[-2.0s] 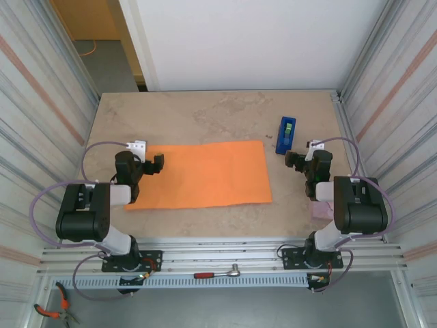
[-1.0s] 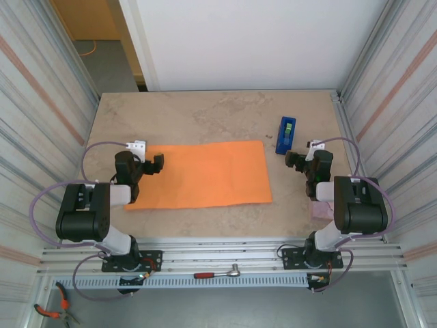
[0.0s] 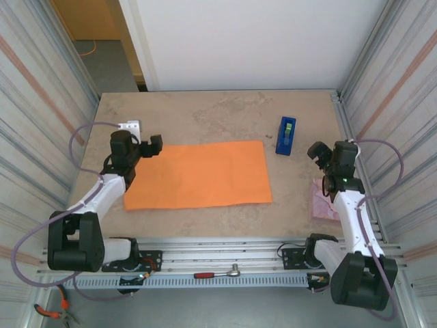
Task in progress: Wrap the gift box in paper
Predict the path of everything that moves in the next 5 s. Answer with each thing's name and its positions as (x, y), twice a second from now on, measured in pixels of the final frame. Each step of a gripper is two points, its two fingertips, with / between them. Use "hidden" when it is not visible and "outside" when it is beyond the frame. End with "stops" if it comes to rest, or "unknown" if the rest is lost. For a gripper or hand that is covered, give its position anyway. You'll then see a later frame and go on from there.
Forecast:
pink marbled gift box: (334, 200) (333, 199) (329, 191) (313, 182) (310, 180) (306, 180) (304, 179) (303, 178) (295, 173) (265, 166) (222, 179)
robot's left gripper: (133, 137)/(156, 136) (173, 146)/(195, 148) (182, 145)/(203, 149) (203, 150)/(223, 152) (246, 158)/(263, 161) (268, 166)/(285, 169) (272, 170)/(287, 172) (282, 175)/(294, 176) (276, 173)/(285, 173) (245, 163)/(254, 162) (209, 152)/(217, 151)
robot's right gripper: (317, 148)/(335, 165) (308, 174)/(325, 192) (303, 170)/(318, 188) (288, 160)/(303, 177) (331, 166)/(341, 188) (317, 174)/(326, 192) (314, 177)/(324, 196) (315, 175)/(323, 191) (312, 170)/(317, 178) (280, 159)/(287, 166) (226, 160)/(233, 164)

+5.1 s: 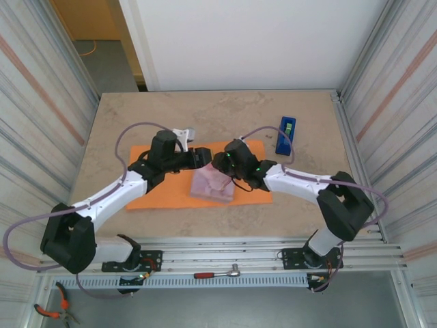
pink marbled gift box: (213, 181) (205, 182) (204, 182) (210, 183) (217, 184) (213, 179) (206, 173) (201, 168) (202, 169) stops
robot's left gripper: (205, 155)/(213, 154) (182, 166)/(194, 164) (180, 174)/(194, 172) (190, 179)/(201, 178) (194, 180)/(206, 179) (195, 183)/(206, 182) (190, 174)/(199, 172) (182, 169)/(191, 166) (172, 162)/(185, 157) (169, 162)/(186, 155) (168, 162)/(185, 156)
robot's right gripper: (216, 159)/(223, 163) (213, 158)/(226, 164) (218, 173)/(233, 180) (227, 168)/(236, 173) (233, 162)/(248, 171) (228, 180)/(240, 186) (222, 169)/(229, 172) (212, 163)/(221, 168) (229, 168)/(239, 175) (243, 180)/(244, 181) (252, 178)/(252, 179)

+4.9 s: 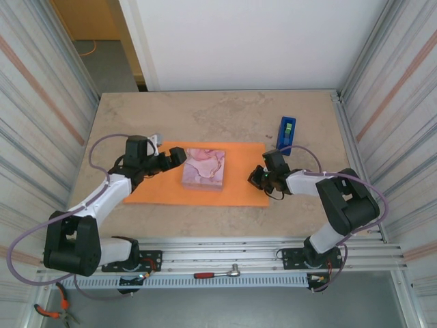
robot's left gripper: (168, 162)/(185, 155) (167, 164)/(184, 156) (177, 166)/(190, 160) (185, 173)/(196, 168) (189, 173)/(197, 170) (188, 172)/(197, 169) (188, 172)/(195, 169) (187, 173)/(195, 170) (180, 165)/(195, 160) (168, 158)/(186, 154) (168, 163)/(186, 158)
robot's right gripper: (250, 179)/(250, 179) (253, 178)/(255, 179) (228, 163)/(239, 168) (223, 167)/(233, 172) (223, 164)/(228, 167) (222, 164)/(227, 166) (223, 162)/(226, 164) (222, 160)/(226, 163) (227, 157)/(238, 162) (263, 176)/(275, 182) (266, 183)/(277, 190)

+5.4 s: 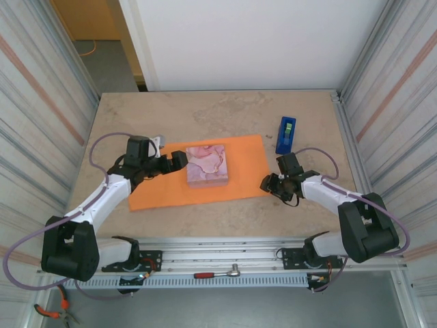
robot's left gripper: (168, 164)/(186, 159) (169, 164)/(186, 159) (169, 165)/(187, 160) (169, 165)/(186, 160) (169, 165)/(187, 160) (170, 165)/(187, 160) (170, 165)/(187, 160) (171, 164)/(188, 160) (172, 164)/(188, 160) (174, 164)/(189, 159) (181, 156)/(196, 150)
robot's right gripper: (264, 187)/(274, 192) (262, 187)/(272, 192) (266, 189)/(278, 195) (266, 190)/(275, 194) (262, 186)/(269, 189) (254, 173)/(263, 179) (249, 168)/(259, 175) (252, 168)/(261, 175) (255, 172)/(263, 178) (267, 183)/(267, 183) (233, 176)/(233, 176)

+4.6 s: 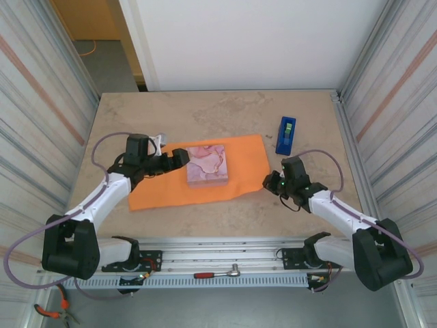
orange wrapping paper: (200, 172) (195, 171) (191, 171) (187, 170) (186, 170) (184, 170) (183, 170) (183, 170) (184, 171) (187, 173) (190, 174)
robot's left gripper: (174, 163)/(189, 157) (185, 154)/(200, 148) (200, 157)/(217, 152) (210, 157)/(211, 157) (200, 165)/(200, 165) (196, 163)/(198, 163) (174, 159)/(191, 154) (181, 160)/(199, 154) (187, 164)/(202, 160) (189, 168)/(202, 165) (192, 168)/(201, 166)
robot's right gripper: (265, 181)/(265, 181) (228, 178)/(228, 178) (221, 180)/(221, 180) (216, 177)/(224, 176) (224, 158)/(230, 159) (211, 167)/(212, 167) (209, 167)/(209, 167) (208, 167)/(209, 167) (212, 168)/(214, 168) (228, 158)/(235, 159) (232, 164)/(235, 164)

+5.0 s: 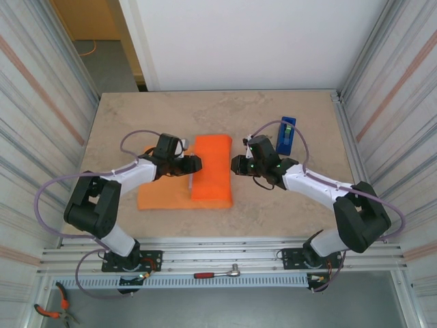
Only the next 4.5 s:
robot's left gripper: (192, 168)/(201, 166) (196, 168)/(206, 166) (196, 168)/(205, 165) (196, 168)/(205, 165) (198, 167)/(207, 165) (199, 167)/(208, 165) (199, 167)/(208, 165) (192, 167)/(205, 164) (151, 184)/(166, 175) (144, 198)/(160, 187)
robot's right gripper: (232, 164)/(234, 164) (224, 168)/(225, 169) (227, 163)/(229, 163) (230, 163)/(237, 165) (230, 165)/(237, 169) (236, 145)/(240, 147) (222, 158)/(223, 158) stops

